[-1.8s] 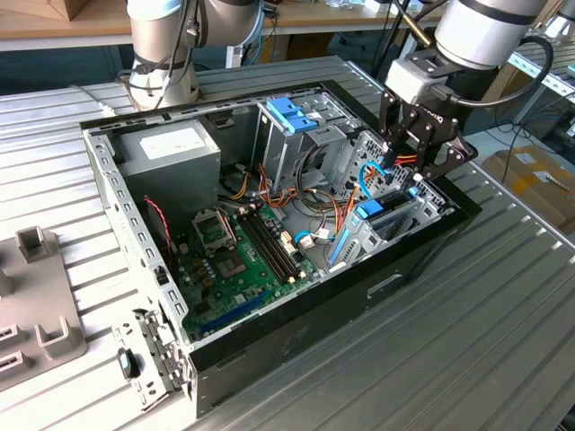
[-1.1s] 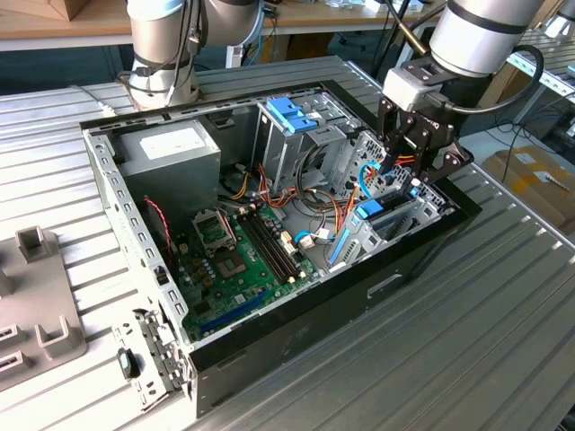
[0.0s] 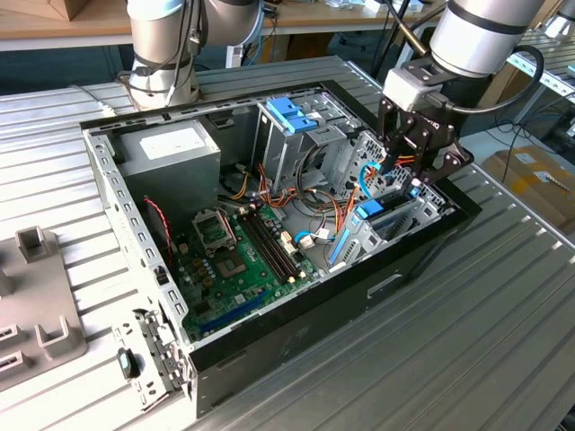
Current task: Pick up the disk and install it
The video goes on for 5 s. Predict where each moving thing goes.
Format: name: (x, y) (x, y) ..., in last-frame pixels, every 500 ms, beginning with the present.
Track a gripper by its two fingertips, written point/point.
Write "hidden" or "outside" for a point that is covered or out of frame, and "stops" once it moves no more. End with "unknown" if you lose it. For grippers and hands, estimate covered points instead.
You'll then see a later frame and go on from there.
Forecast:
gripper: (389, 171)/(407, 189) (389, 171)/(408, 189) (391, 168)/(410, 186) (392, 166)/(411, 184) (391, 169)/(410, 187) (390, 171)/(409, 189) (390, 171)/(409, 189) (390, 172)/(408, 189) (397, 179)/(400, 182) stops

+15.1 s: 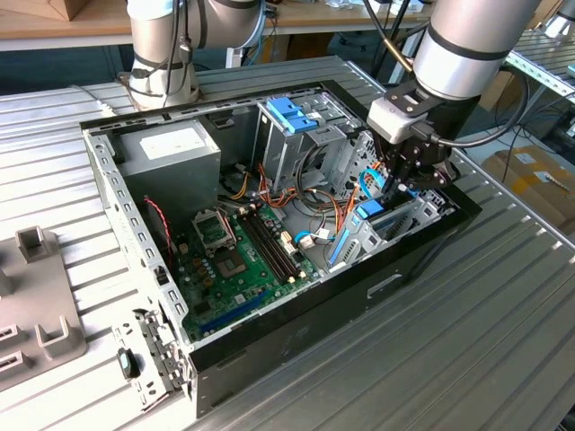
gripper: (392, 189)/(395, 192) (392, 189)/(395, 192) (387, 184)/(400, 196) (388, 183)/(401, 196) (392, 177)/(405, 189) (392, 176)/(406, 188) (392, 176)/(405, 188) (391, 177)/(404, 190) (393, 177)/(406, 189) stops

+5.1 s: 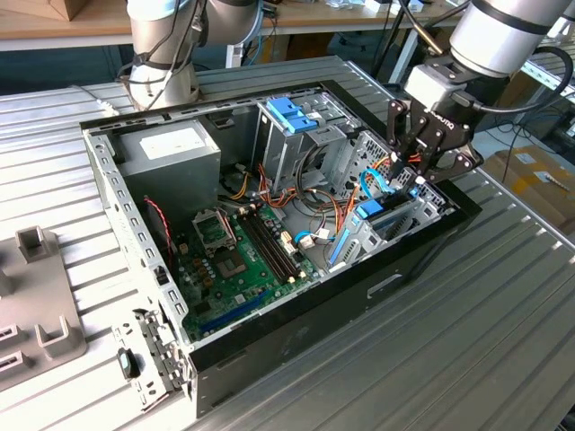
gripper: (396, 175)/(410, 187) (397, 174)/(410, 186) (397, 173)/(411, 186) (397, 173)/(411, 185) (398, 173)/(411, 185) (398, 173)/(411, 185) (398, 172)/(412, 184) (401, 171)/(414, 183) (405, 168)/(418, 180) stops

